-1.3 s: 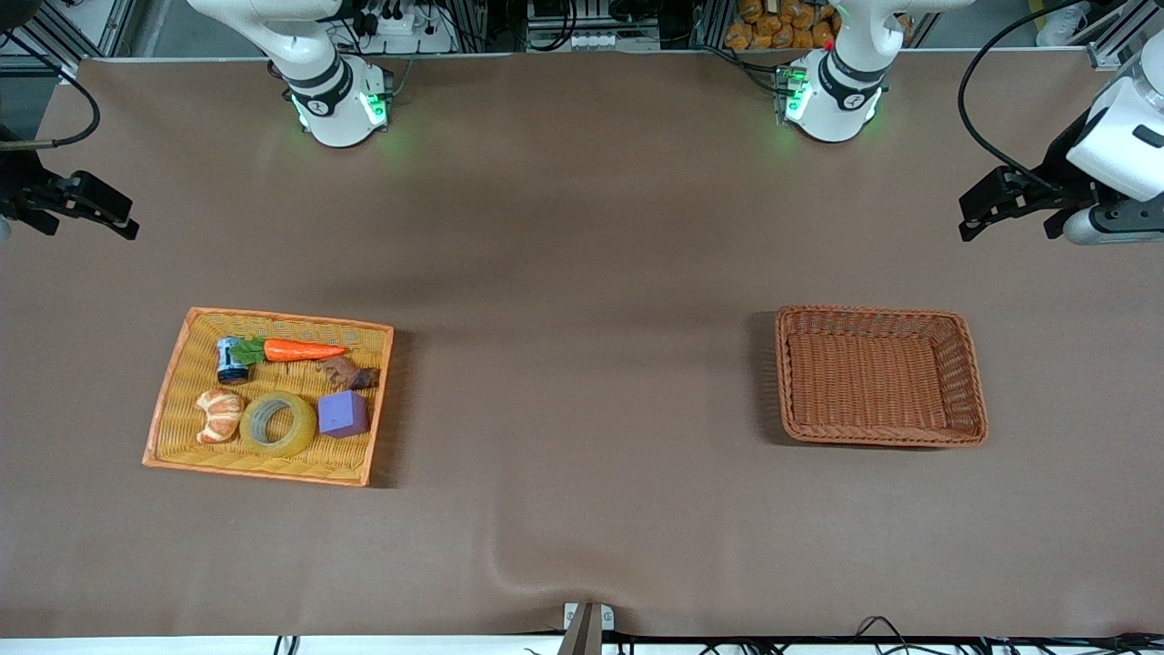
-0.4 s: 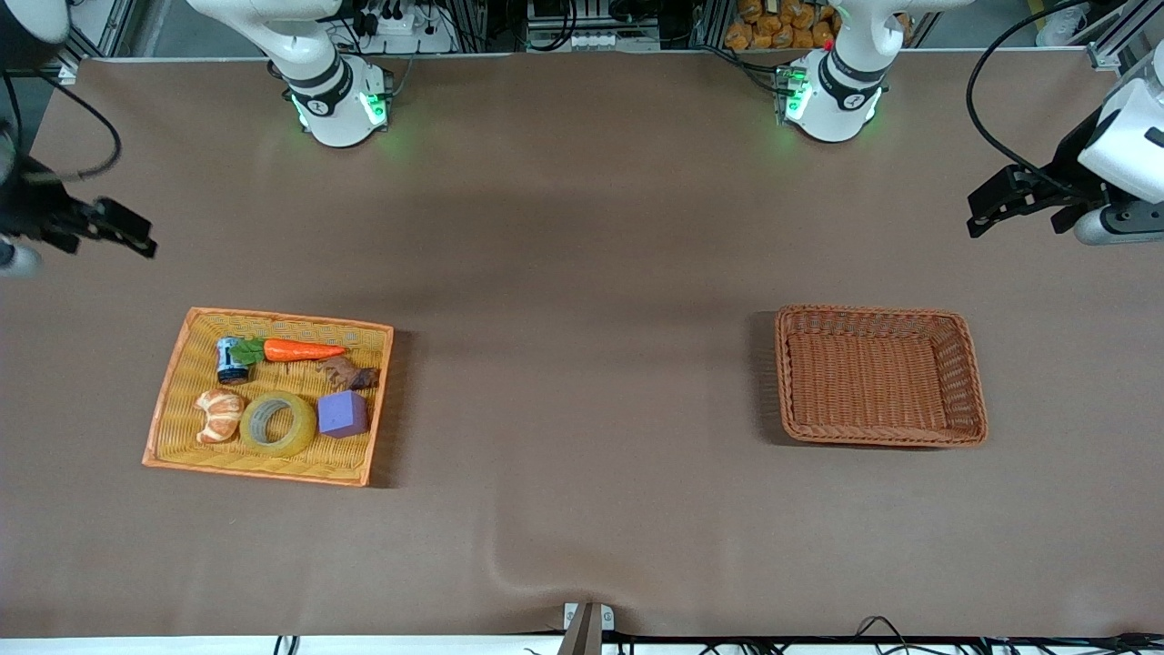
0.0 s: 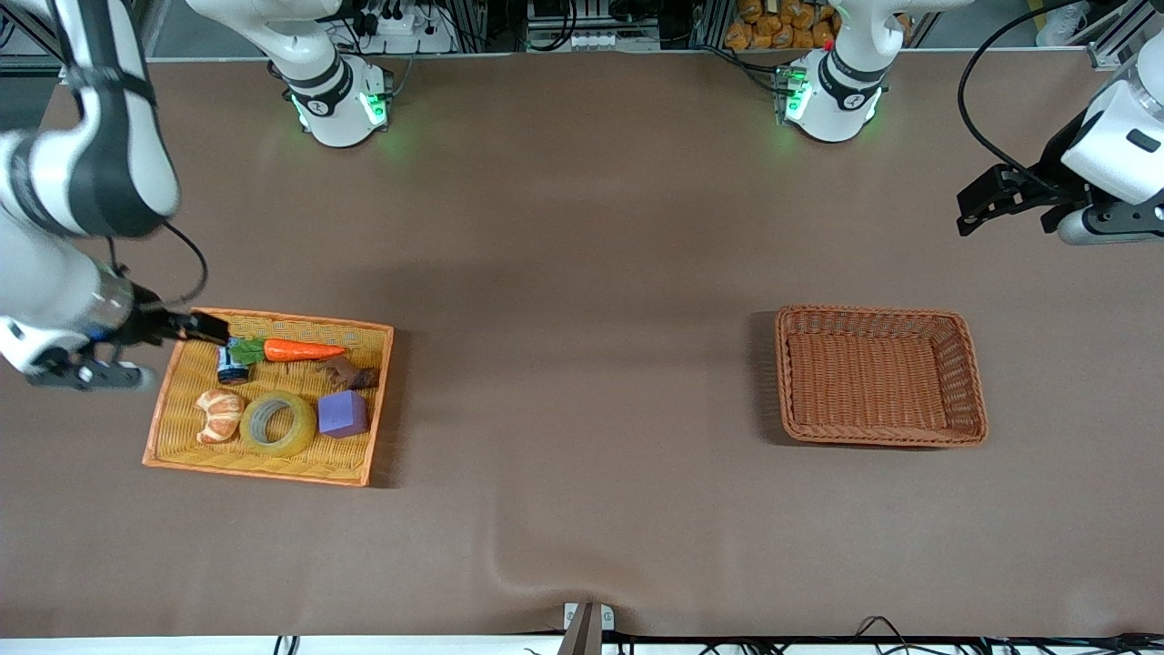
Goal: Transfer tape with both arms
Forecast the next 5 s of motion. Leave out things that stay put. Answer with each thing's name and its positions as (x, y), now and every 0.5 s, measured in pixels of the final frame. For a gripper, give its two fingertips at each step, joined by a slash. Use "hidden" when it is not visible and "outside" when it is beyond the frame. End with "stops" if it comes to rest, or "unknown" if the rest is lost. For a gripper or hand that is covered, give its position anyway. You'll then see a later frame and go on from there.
yellow tape roll: (278, 424) (278, 424) (278, 424) (278, 424) (258, 429) (320, 411) (477, 376) (591, 355) (597, 354) stops
robot's left gripper: (964, 229)/(1040, 226) (960, 230)/(1037, 226) (954, 239)/(1029, 236) (953, 241)/(1028, 238) (953, 241)/(1028, 238) (953, 242)/(1028, 239) (952, 245)/(1026, 242) (952, 245)/(1026, 242) (949, 246)/(1023, 244) (947, 247)/(1021, 244) (833, 278)/(897, 275)
robot's right gripper: (162, 340)/(223, 341) (216, 413)/(268, 413) (228, 425)/(277, 425) (246, 428)/(265, 428) (216, 441)/(229, 439) (266, 417)/(280, 415) (447, 364)/(460, 367) (561, 341)/(571, 347) (560, 345)/(592, 361) (413, 381)/(464, 395) (260, 368)/(314, 367)

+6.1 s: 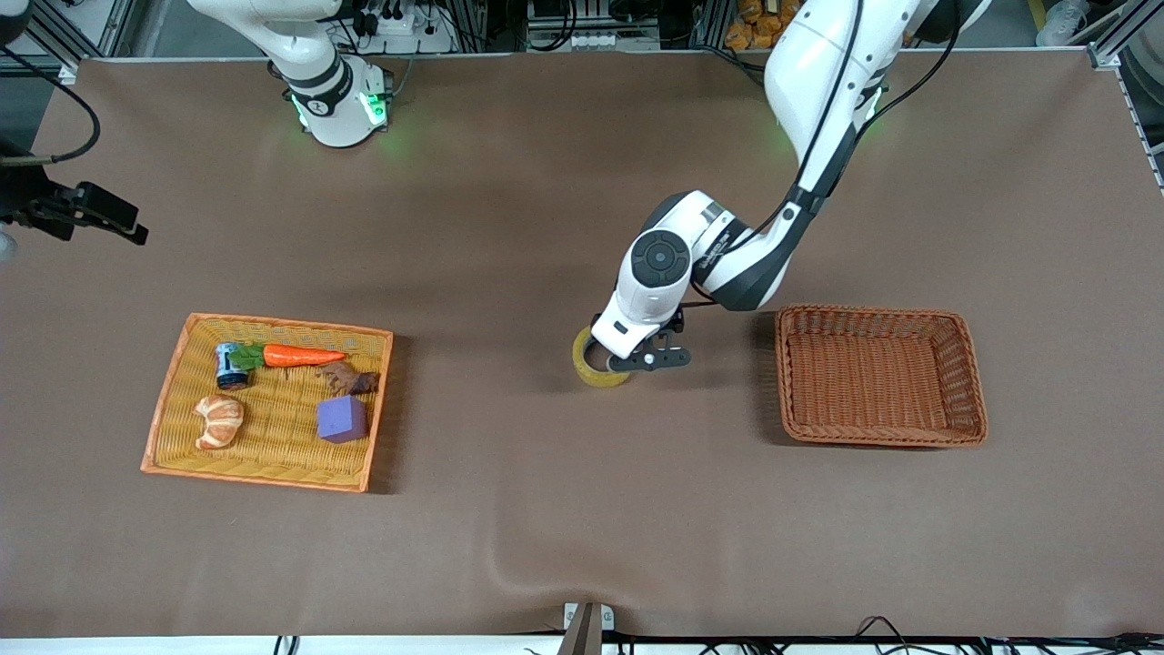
yellow tape roll: (604, 357) (604, 356) (606, 348) (704, 355) (802, 362) (877, 368) stops
robot's left gripper: (610, 336)/(658, 331) (609, 338)/(642, 335) (622, 348)/(633, 346) (796, 360)/(809, 358) (883, 351)/(894, 347) (894, 360)/(905, 356) (916, 369)/(962, 354) (955, 289)/(1026, 275) (963, 273)/(1037, 263) (957, 244)/(1030, 238) (948, 246)/(1022, 244)
robot's right gripper: (74, 234)/(142, 238) (53, 227)/(126, 232) (26, 212)/(103, 218) (39, 218)/(115, 223) (41, 222)/(114, 223) stops

